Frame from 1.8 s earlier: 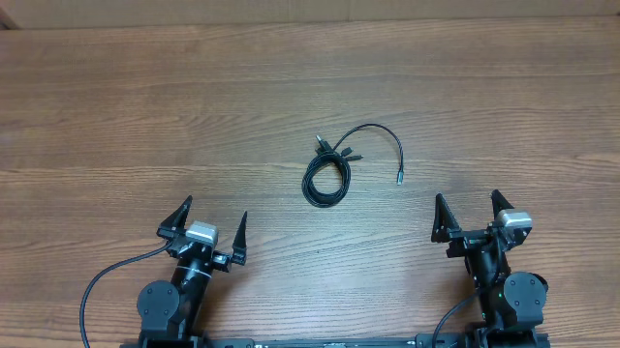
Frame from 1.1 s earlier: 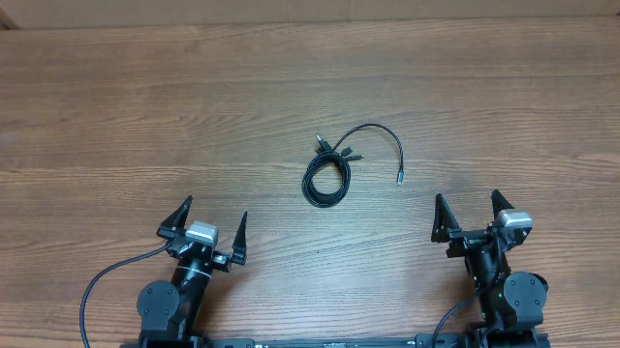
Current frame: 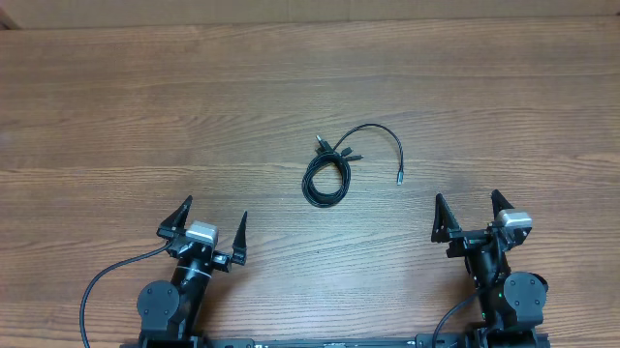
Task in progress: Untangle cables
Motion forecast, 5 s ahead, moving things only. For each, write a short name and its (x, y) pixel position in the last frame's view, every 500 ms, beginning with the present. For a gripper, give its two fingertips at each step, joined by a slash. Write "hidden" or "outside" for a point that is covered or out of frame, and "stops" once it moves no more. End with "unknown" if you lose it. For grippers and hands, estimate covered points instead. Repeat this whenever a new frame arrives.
robot's left gripper: (193, 199)/(244, 213) (193, 199)/(244, 213) (193, 199)/(244, 213) (193, 199)/(243, 213) (184, 205)/(234, 210) (183, 187)/(234, 191) (211, 134)/(258, 141) (281, 149)/(317, 174) (290, 155)/(320, 173) (300, 170)/(314, 178) (300, 171)/(315, 179)

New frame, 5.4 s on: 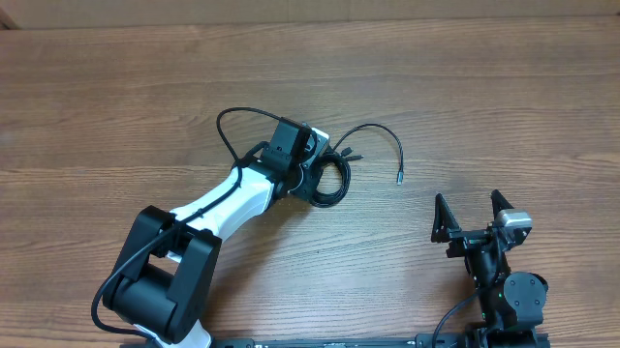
black cable bundle: (339, 169) (339, 169) (339, 169) (340, 171) (343, 178) (347, 185) (356, 192) (364, 199) (372, 203) (380, 206) (370, 200)
robot's left gripper: (300, 169)/(316, 178) (304, 171)/(317, 178) (306, 174)/(317, 179) (306, 174)/(317, 180) (311, 178)/(311, 178) (317, 186)/(317, 187) (328, 192)/(328, 193) (341, 192)/(341, 193) (358, 194)/(358, 194) (365, 194)/(365, 194) (351, 179)/(351, 179)
robot's right gripper: (441, 195)/(492, 192) (442, 195)/(492, 192) (441, 195)/(492, 192) (441, 195)/(492, 192) (441, 195)/(492, 192) (441, 195)/(492, 192) (420, 207)/(460, 206) (411, 205)/(449, 209) (397, 209)/(417, 213) (392, 216)/(396, 218) (402, 224)/(402, 224)

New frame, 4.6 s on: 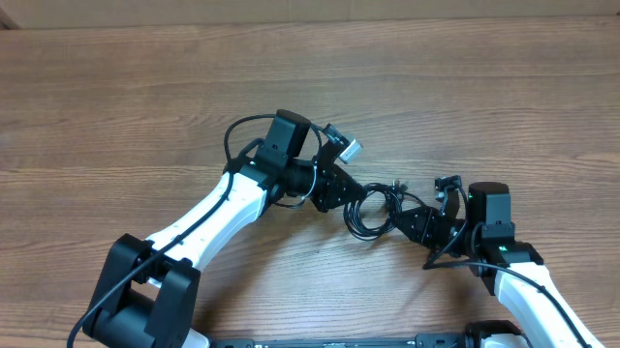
black cable bundle: (379, 209) (368, 198) (362, 198) stops
robot's left gripper: (365, 194)/(365, 194) (345, 166)/(345, 166) (317, 172)/(317, 172) (285, 171)/(309, 168) (317, 170)/(336, 187) (322, 164)/(337, 189) (331, 170)/(342, 193) (339, 174)/(344, 186) (336, 162)/(338, 164) (340, 171)/(354, 167) (335, 184)/(351, 173)
robot's right gripper: (393, 218)/(394, 218) (404, 224)/(404, 224) stops

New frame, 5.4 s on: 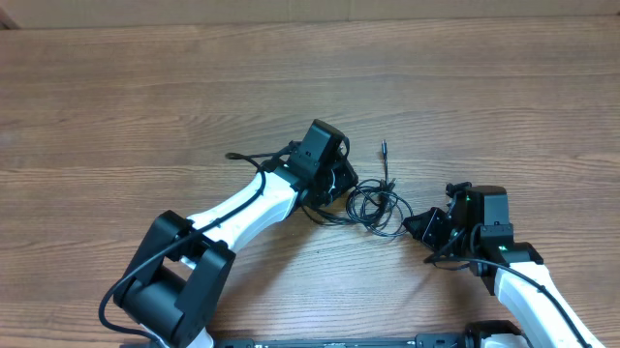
black cable bundle: (361, 200) (363, 190) (338, 164) (330, 159) (330, 159) (335, 158) (338, 155) (347, 150) (355, 147) (359, 147) (362, 149)
robot's left gripper: (344, 184)/(355, 176) (342, 149)/(342, 149) (253, 105)/(258, 96) (291, 162)/(315, 152) (342, 176)/(365, 178) (375, 188)/(390, 192) (382, 180)/(382, 180) (380, 154)/(380, 154) (385, 155)/(385, 155) (401, 149)/(401, 149) (402, 145)/(402, 145)
robot's right gripper: (407, 224)/(407, 224) (408, 224)/(408, 224) (408, 224)/(408, 224) (408, 224)/(408, 224) (408, 224)/(408, 224) (408, 224)/(408, 224) (402, 220)/(416, 229) (386, 198)/(402, 205) (379, 198)/(386, 208) (382, 188)/(385, 200) (377, 182)/(378, 189)

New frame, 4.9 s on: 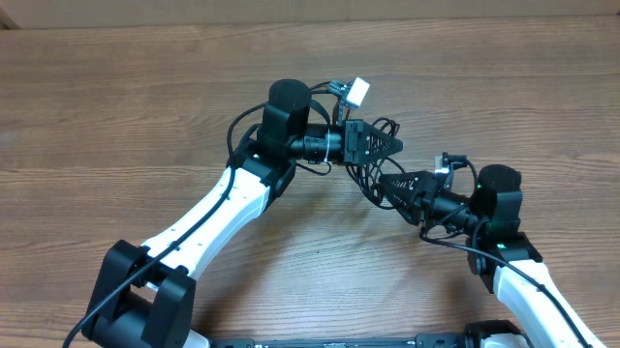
black cable bundle: (361, 150) (365, 144) (362, 153) (357, 165) (356, 167) (356, 167) (356, 167) (360, 165) (351, 156) (344, 152) (339, 158)
robot's left gripper: (401, 147)/(402, 147) (408, 136)/(408, 136) (400, 148)/(402, 148) (331, 146)/(360, 143) (319, 181)/(350, 170) (332, 203)/(346, 194) (341, 211)/(352, 205) (355, 196)/(355, 196) (347, 175)/(347, 175) (296, 160)/(296, 160) (310, 154)/(316, 154)
robot's right gripper: (381, 180)/(382, 188) (364, 189)/(366, 196) (366, 194)/(366, 194) (375, 197)/(375, 197) (380, 196)/(380, 196) (380, 196)/(380, 196) (380, 196)/(380, 196) (383, 205)/(384, 206) (387, 206)/(387, 206) (403, 220)/(403, 220) (392, 205)/(404, 216)

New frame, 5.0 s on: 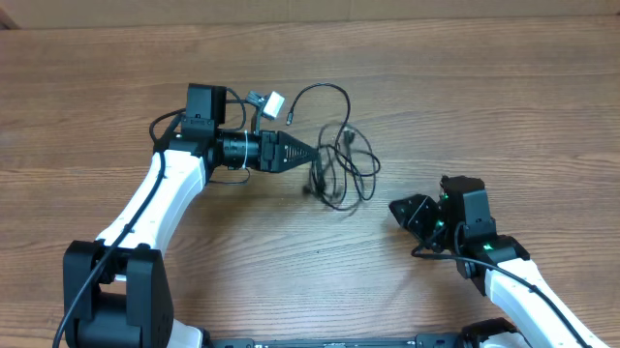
black cable bundle: (339, 158) (340, 162) (346, 159) (352, 155) (360, 145) (361, 148) (361, 151) (364, 157) (378, 167) (376, 167) (373, 164)
robot's left gripper: (310, 154)/(316, 154) (315, 164)/(315, 164) (322, 176)/(333, 179) (347, 161)/(347, 161) (369, 158)/(369, 158) (372, 161)/(372, 161) (365, 154)/(366, 154) (370, 161)/(370, 161) (395, 172)/(395, 172) (339, 132)/(339, 132) (326, 127)/(326, 128)
robot's right gripper: (392, 205)/(404, 216) (374, 205)/(390, 212) (373, 207)/(390, 212) (373, 207)/(390, 211) (366, 193)/(380, 196) (380, 195)/(388, 205) (380, 196)/(390, 211) (391, 175)/(399, 190) (387, 199)/(397, 214) (403, 215)/(416, 232) (391, 201)/(404, 215)

